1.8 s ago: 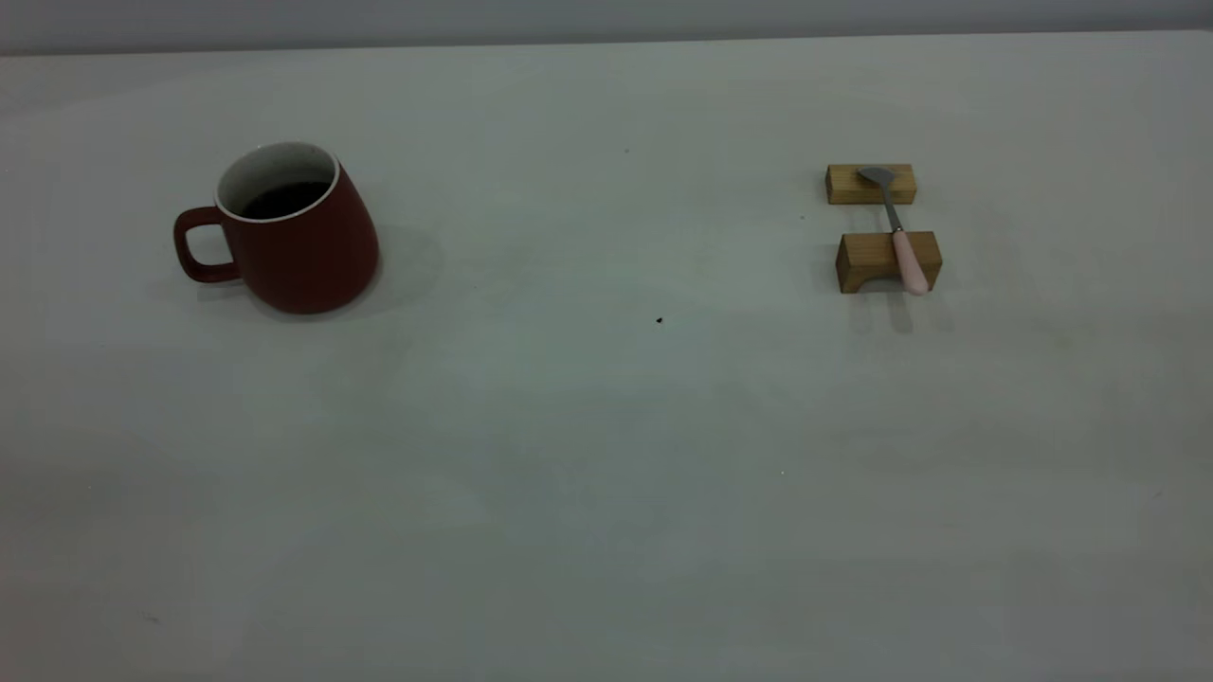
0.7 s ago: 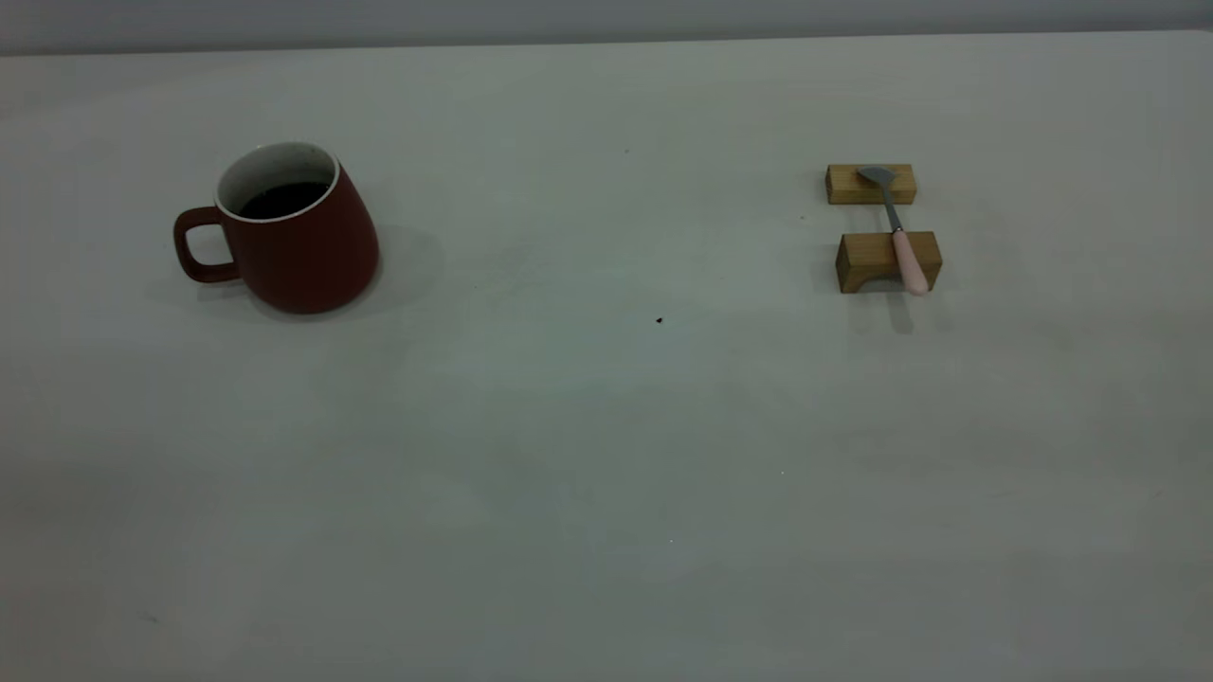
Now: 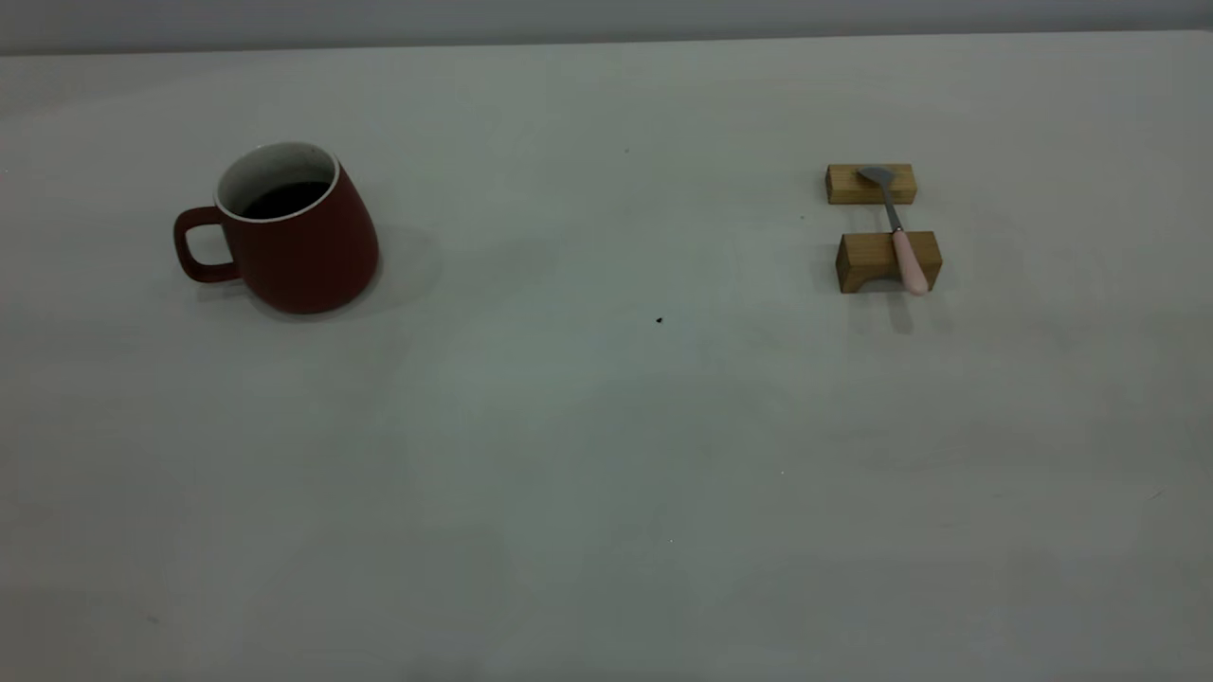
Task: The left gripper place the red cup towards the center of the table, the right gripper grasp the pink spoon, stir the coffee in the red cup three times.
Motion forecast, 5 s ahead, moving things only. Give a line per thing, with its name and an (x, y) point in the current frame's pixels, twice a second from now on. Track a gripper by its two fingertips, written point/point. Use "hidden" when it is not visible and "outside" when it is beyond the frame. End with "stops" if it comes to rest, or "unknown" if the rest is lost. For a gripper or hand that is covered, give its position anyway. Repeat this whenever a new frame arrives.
red cup: (288, 229) (288, 229) (288, 229) (288, 229) (288, 229) (291, 229) (362, 232) (449, 235) (536, 238) (557, 239) (557, 239)
robot's left gripper: outside outside outside/(18, 182) (133, 155)/(159, 217) (163, 185)/(178, 247) (198, 197)/(210, 260) (302, 194)/(307, 253) (432, 205)/(443, 264) (481, 211)/(501, 275) (227, 45)/(285, 100) outside

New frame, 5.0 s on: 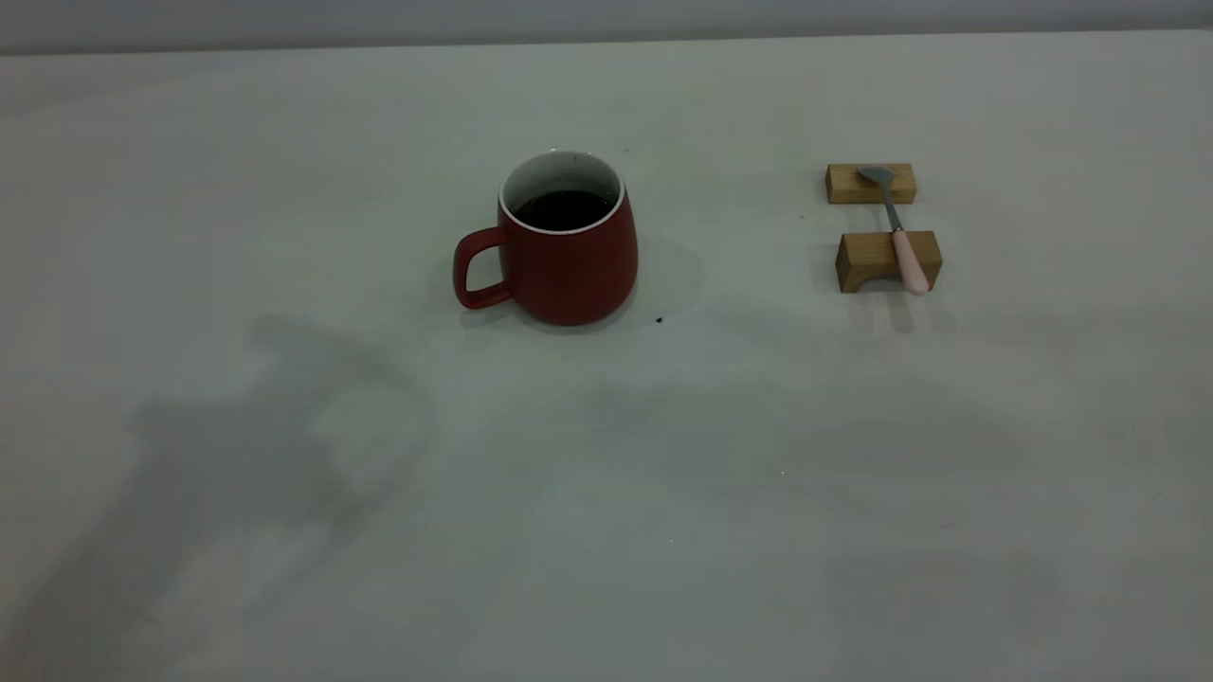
robot's right gripper: outside outside outside outside outside outside outside (1043, 206)/(1152, 207) (863, 281)/(956, 274) (872, 294)/(960, 278) (881, 297)/(964, 284)

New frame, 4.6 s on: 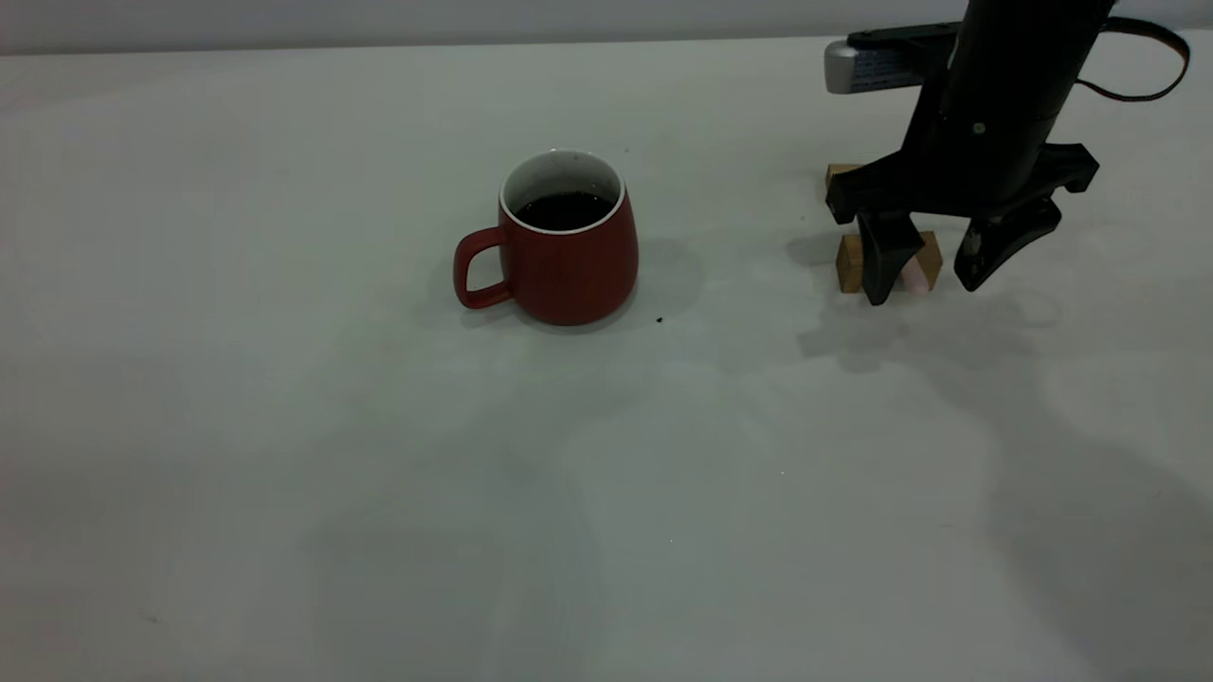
pink-handled spoon: (897, 229) hidden hidden hidden (570, 8) (532, 109) (543, 145) (544, 158) (550, 175) (567, 165) (559, 181)
robot's right gripper: (873, 294)/(960, 278) (882, 299)/(963, 285) (912, 279)/(928, 276) outside outside (479, 0)/(473, 13) (484, 81)/(480, 93) (487, 95)/(483, 106) (533, 101)/(530, 111) (518, 93)/(516, 106) (518, 105)/(520, 145)

